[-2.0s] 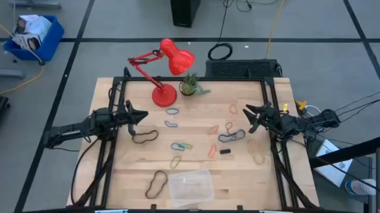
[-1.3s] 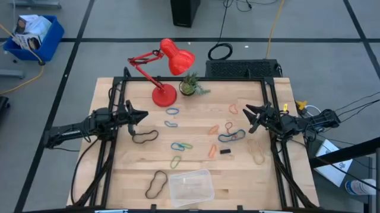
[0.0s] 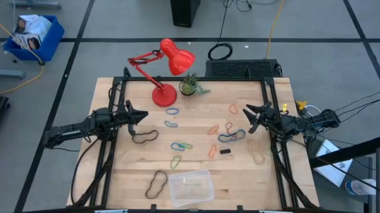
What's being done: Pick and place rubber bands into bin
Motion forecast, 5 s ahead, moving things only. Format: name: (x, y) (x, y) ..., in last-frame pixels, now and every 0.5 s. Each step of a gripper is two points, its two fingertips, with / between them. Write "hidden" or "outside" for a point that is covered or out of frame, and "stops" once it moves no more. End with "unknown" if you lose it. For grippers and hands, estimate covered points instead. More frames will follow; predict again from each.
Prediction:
black rubber band: (157, 185) (157, 185) (157, 185) (157, 185) (157, 185) (157, 185) (157, 185) (157, 185) (157, 185) (157, 185) (161, 177)
robot's left gripper: (148, 113)/(149, 114) (148, 113)/(149, 114) (148, 112)/(148, 113) (148, 111)/(148, 113) (146, 111)/(146, 112) (156, 118)/(156, 120) (172, 137)/(172, 142) (165, 160)/(165, 165) (158, 165)/(158, 170) (159, 168)/(158, 172) (161, 171)/(161, 172)

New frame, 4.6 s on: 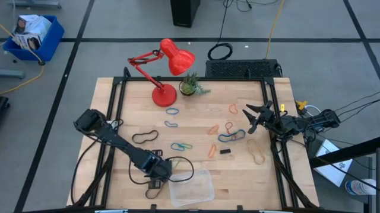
black rubber band: (157, 185) (161, 175) (166, 166) (174, 164) (185, 167) (189, 175) (194, 182) (199, 190) (201, 190) stops
robot's left gripper: (160, 169)/(160, 174) (161, 171)/(161, 171) (162, 166)/(162, 166) (169, 142)/(169, 142) (191, 155)/(191, 155) (203, 173)/(203, 173) (202, 185)/(202, 185) (195, 182)/(195, 183) (196, 182)/(196, 183) (196, 179)/(197, 185) (187, 163)/(189, 171)

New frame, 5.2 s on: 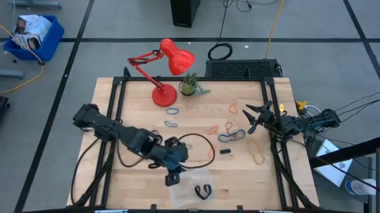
robot's left gripper: (185, 160)/(186, 169) (170, 150)/(175, 156) (173, 153)/(179, 158) (178, 155)/(184, 159) (176, 153)/(181, 158) (177, 155)/(182, 159) (176, 156)/(181, 160) (174, 155)/(179, 159) (172, 156)/(177, 160) (169, 155)/(174, 159) (166, 156)/(169, 159)

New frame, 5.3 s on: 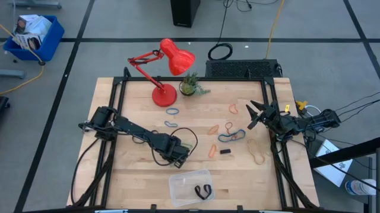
green rubber band: (175, 162) hidden hidden (188, 164) (188, 178) hidden hidden hidden hidden hidden (186, 183)
robot's left gripper: (166, 158)/(167, 158) (171, 151)/(171, 151) (185, 143)/(185, 143) (188, 162)/(188, 162) (186, 179)/(186, 179) (185, 184)/(185, 184) (186, 183)/(186, 184) (186, 182)/(186, 184) (187, 178)/(189, 183) (189, 167)/(190, 173) (158, 140)/(160, 145)

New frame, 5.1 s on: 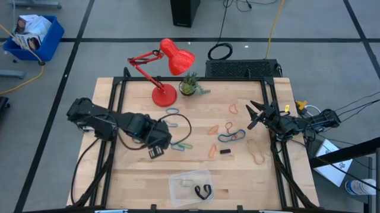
black rubber band: (145, 137) (145, 137) (145, 137) (145, 137) (145, 137) (145, 136) (145, 136) (152, 133) (166, 137) hidden hidden
robot's left gripper: (154, 134)/(156, 139) (142, 127)/(144, 131) (146, 131)/(148, 135) (151, 135)/(153, 139) (152, 138)/(153, 142) (153, 140)/(153, 141) (155, 140)/(155, 140) (160, 133)/(160, 133) (164, 136)/(164, 136) (193, 162)/(193, 162) (204, 186)/(204, 186)

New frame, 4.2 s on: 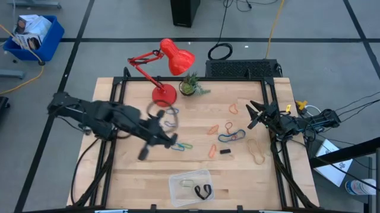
black rubber band: (172, 141) hidden hidden hidden hidden (197, 185) stops
robot's left gripper: (175, 144)/(175, 144) (199, 172)/(199, 172) (203, 188)/(203, 188) (199, 188)/(199, 189) (194, 185)/(195, 186) (194, 182)/(196, 188) (200, 172)/(201, 182) (178, 145)/(176, 156) (154, 129)/(153, 139) (150, 128)/(150, 136) (151, 129)/(151, 137)
robot's right gripper: (246, 105)/(250, 102) (246, 105)/(250, 102) (246, 105)/(250, 102) (246, 106)/(250, 102) (246, 106)/(250, 102) (246, 106)/(250, 102) (244, 108)/(247, 104) (243, 108)/(246, 103) (222, 120)/(224, 114) (213, 141)/(214, 136) (214, 148)/(215, 143)

